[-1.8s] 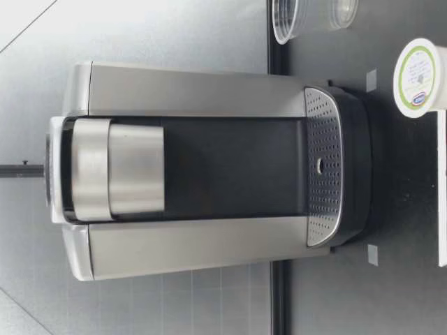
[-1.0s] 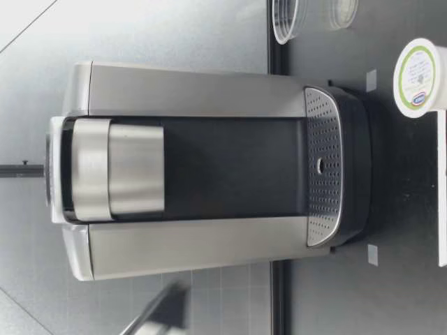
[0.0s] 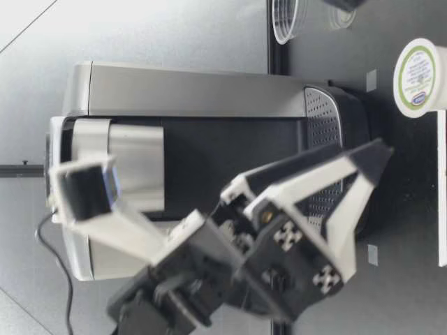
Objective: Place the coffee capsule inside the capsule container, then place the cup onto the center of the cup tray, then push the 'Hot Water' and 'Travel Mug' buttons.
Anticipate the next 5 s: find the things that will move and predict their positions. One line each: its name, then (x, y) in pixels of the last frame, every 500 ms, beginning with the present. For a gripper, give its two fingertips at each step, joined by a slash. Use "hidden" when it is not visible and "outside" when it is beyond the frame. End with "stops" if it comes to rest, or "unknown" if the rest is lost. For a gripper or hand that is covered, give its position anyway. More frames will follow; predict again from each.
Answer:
white coffee capsule: (429, 78) (429, 78) (429, 78) (428, 78) (428, 78) (426, 82) (411, 97) (378, 130) (350, 158) (327, 170) (272, 180)
silver coffee machine lid with handle: (79, 170) (79, 170) (79, 170) (79, 170) (79, 170) (79, 170) (79, 170) (79, 170) (79, 170) (74, 170) (49, 170)
left gripper: (388, 144)/(338, 146) (419, 119)/(364, 122) (440, 96)/(382, 101) (445, 83)/(391, 92) (446, 71)/(393, 83) (446, 70)/(391, 83) (425, 90)/(374, 98) (383, 129)/(338, 128) (351, 159)/(312, 153) (326, 172)/(291, 164) (265, 185)/(236, 176)
right gripper: (354, 7)/(346, 10) (387, 24)/(377, 29) (408, 33)/(395, 41) (417, 32)/(405, 41) (417, 36)/(405, 44) (415, 39)/(403, 48) (285, 63)/(281, 66) (138, 94)/(144, 92) (99, 122)/(105, 120) (62, 142)/(68, 139) (2, 137)/(7, 133)

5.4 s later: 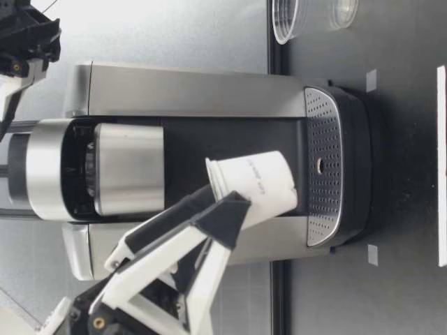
white coffee capsule: (251, 191) (209, 199) (92, 189) (7, 179) (25, 176) (41, 173) (53, 168) (66, 166) (77, 168) stops
silver coffee machine lid with handle: (34, 170) (18, 170) stops
left gripper: (243, 197)/(218, 187) (200, 212)/(172, 197) outside (11, 189)/(0, 172) (34, 185)/(12, 171) (58, 180)/(24, 168) (73, 175)/(32, 162) (75, 170)/(32, 160) (68, 170)/(24, 161) outside (15, 281)/(6, 278)
right gripper: (0, 141)/(1, 138) (12, 136)/(20, 135) outside outside outside outside outside outside outside (14, 114)/(21, 114) (9, 138)/(16, 137)

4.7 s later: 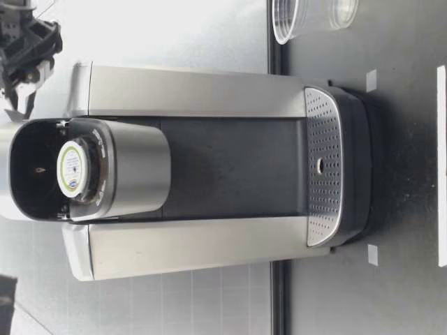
clear plastic cup: (314, 8) (314, 8) (314, 8) (314, 8) (314, 8) (314, 8) (314, 8) (314, 8) (314, 8) (314, 8) (303, 16)
silver coffee machine lid with handle: (17, 170) (22, 170) (57, 170) (64, 170) (71, 170) (78, 170) stops
left gripper: (15, 281)/(7, 277) (14, 282)/(6, 279) (14, 282)/(6, 280) (26, 282)/(17, 280) (38, 283)/(29, 279) (50, 283)/(40, 279) (66, 303)/(60, 282) (79, 313)/(74, 285) (91, 317)/(84, 288) (102, 320)/(93, 291) (107, 322)/(98, 292)
right gripper: (17, 126)/(23, 126) (4, 145)/(11, 144) (6, 147)/(12, 145) outside outside outside outside outside outside (284, 6)/(298, 0) (277, 3)/(288, 0)

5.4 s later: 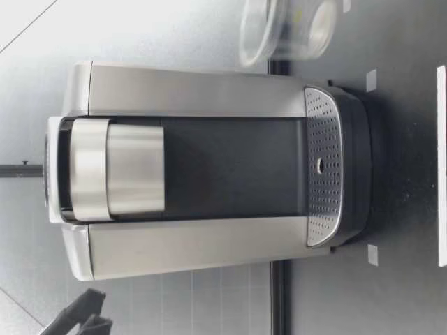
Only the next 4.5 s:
clear plastic cup: (287, 27) (279, 89) (273, 142) (278, 158) (284, 161) (286, 160) stops
left gripper: (109, 322)/(100, 292) (110, 323)/(101, 293) (114, 325)/(104, 295) (123, 331)/(112, 300) (122, 334)/(112, 306) (114, 334)/(104, 313) (114, 332)/(105, 315) (119, 324)/(112, 315) (88, 308)/(79, 304) (69, 315)/(59, 311)
right gripper: (267, 0)/(275, 0) (256, 55)/(263, 52) (248, 104)/(255, 99) (254, 122)/(261, 117) (256, 127)/(266, 118) (244, 125)/(258, 111) (219, 100)/(234, 88) (192, 52)/(207, 45) (89, 12)/(98, 11) (68, 18)/(78, 17)

